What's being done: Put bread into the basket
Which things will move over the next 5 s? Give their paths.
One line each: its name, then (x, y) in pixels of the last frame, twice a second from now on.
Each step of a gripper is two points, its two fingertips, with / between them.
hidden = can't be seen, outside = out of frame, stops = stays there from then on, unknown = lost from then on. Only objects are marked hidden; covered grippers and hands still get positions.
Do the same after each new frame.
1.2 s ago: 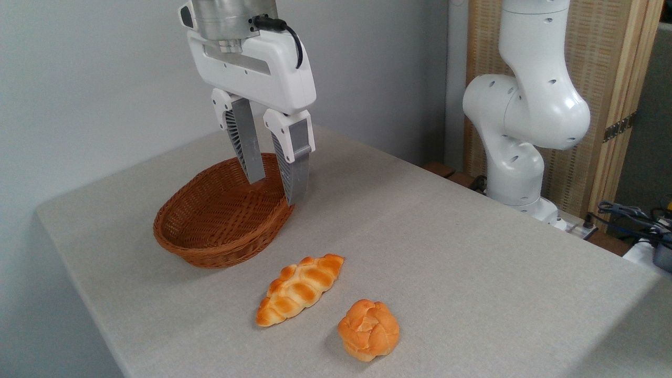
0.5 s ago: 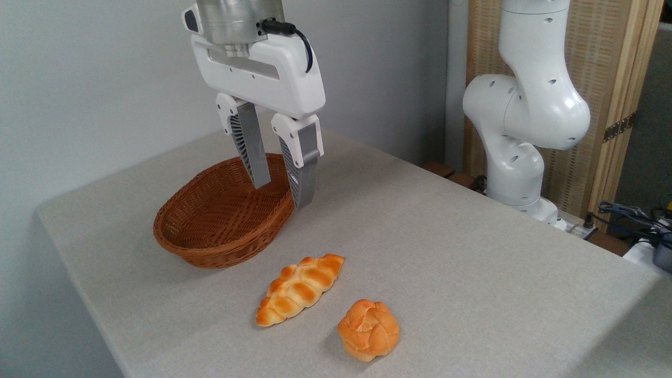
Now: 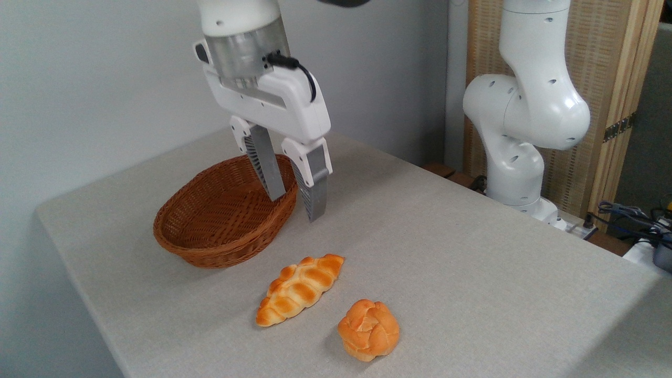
long braided bread loaf: (300, 289) (300, 289) (300, 289) (300, 289) (300, 289) (287, 266) (270, 237) (253, 208) (237, 211) (220, 220) (220, 223)
robot gripper: (278, 196)/(315, 218) (281, 225)/(316, 249) (283, 254)/(317, 280) (285, 265)/(318, 292) (286, 268)/(317, 293) (275, 246)/(302, 268) (261, 219)/(283, 237) (247, 191)/(264, 206) (233, 194)/(248, 209) (217, 204)/(233, 220) (211, 195)/(234, 219)

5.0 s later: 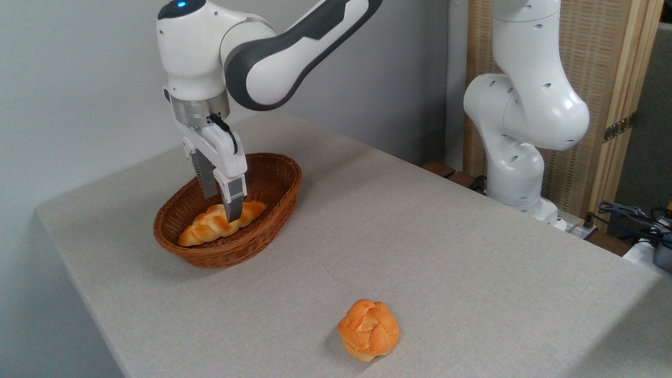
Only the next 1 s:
robot gripper: (211, 195)/(234, 219) (225, 185)/(251, 205) (244, 181)/(276, 202)

